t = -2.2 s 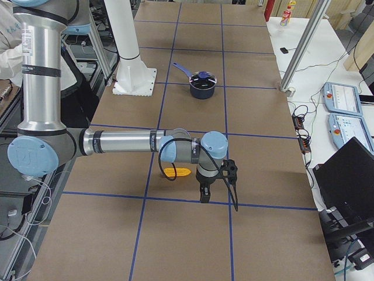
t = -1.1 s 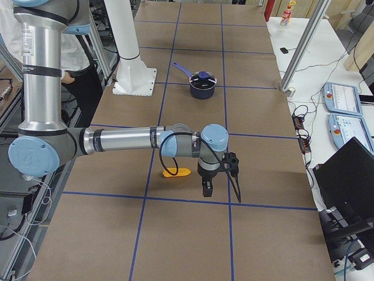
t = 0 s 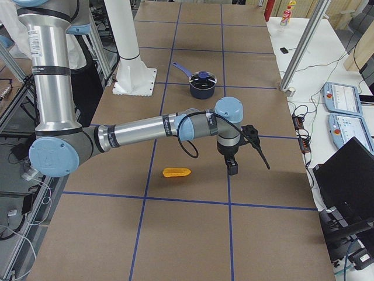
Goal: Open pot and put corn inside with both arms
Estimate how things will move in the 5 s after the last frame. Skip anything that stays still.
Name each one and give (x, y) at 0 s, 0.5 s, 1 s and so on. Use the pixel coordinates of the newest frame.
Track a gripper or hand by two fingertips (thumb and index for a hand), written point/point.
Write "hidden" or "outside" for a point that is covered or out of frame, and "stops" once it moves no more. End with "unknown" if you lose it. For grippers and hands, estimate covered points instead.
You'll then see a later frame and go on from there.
robot's left gripper: outside (229, 5)/(223, 9) (229, 24)/(225, 27) (222, 41)/(220, 47) (205, 59)/(206, 67) (203, 71)/(205, 80) (203, 71)/(204, 81) (203, 72)/(204, 81) (202, 73)/(203, 82) stops

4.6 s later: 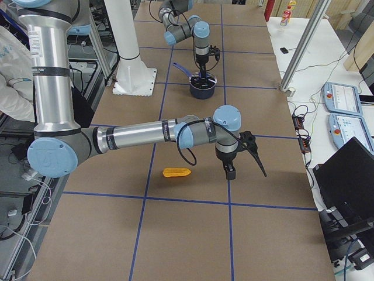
glass lid with blue knob: (203, 79) (203, 79) (203, 69) (204, 56) (206, 46) (208, 40) (204, 41) (202, 43) stops
robot's left gripper: (202, 74)/(203, 82) (202, 75)/(203, 82) (202, 72)/(202, 77) (204, 53)/(202, 58) (209, 40)/(206, 45) (208, 37)/(204, 42) (204, 38)/(200, 42) (204, 39)/(200, 43) (206, 37)/(200, 42) (214, 18)/(209, 23) outside/(212, 0)
robot's right gripper: (223, 159)/(229, 177) (223, 159)/(229, 177) (223, 159)/(229, 177) (222, 159)/(229, 178) (222, 160)/(228, 178) (222, 160)/(228, 178) (222, 160)/(228, 178) (222, 160)/(228, 178) (222, 159)/(228, 178) (223, 156)/(228, 174) (218, 149)/(222, 167)

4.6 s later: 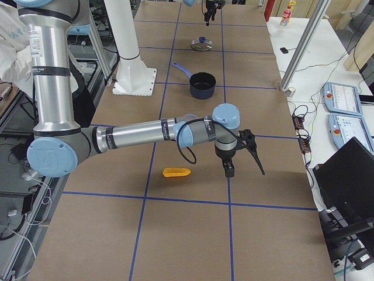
yellow corn cob: (176, 172) (176, 172) (176, 172) (176, 172) (176, 172) (191, 147) (206, 120) (216, 99) (209, 93) (203, 86) hidden
human hand on the left: outside outside outside outside outside outside outside (45, 53)/(47, 58) (43, 59)/(45, 64) (41, 65)/(44, 69) (41, 66)/(43, 70)
human hand on the right: outside outside outside outside outside outside outside (53, 44)/(62, 46) (51, 49)/(60, 50) (48, 53)/(58, 55) (48, 54)/(57, 56)
robot's left gripper: (215, 14)/(210, 19) outside outside outside outside outside outside outside stops
robot's right gripper: (223, 155)/(228, 173) (216, 148)/(219, 165) (195, 153)/(196, 170) (184, 158)/(183, 174) (179, 168)/(179, 182) (182, 160)/(183, 166) (209, 130)/(209, 136) (218, 91)/(217, 95) (209, 75)/(208, 78) (214, 71)/(210, 79) (232, 83)/(232, 93)

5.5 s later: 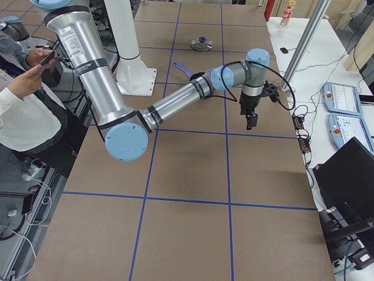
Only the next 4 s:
human hand on the left: (41, 66)/(43, 70) outside outside outside outside outside outside (61, 34)/(65, 36) (64, 34)/(68, 37)
robot's right gripper: (242, 118)/(248, 132) (221, 160)/(225, 179) (202, 179)/(204, 201) (199, 182)/(201, 204) stops

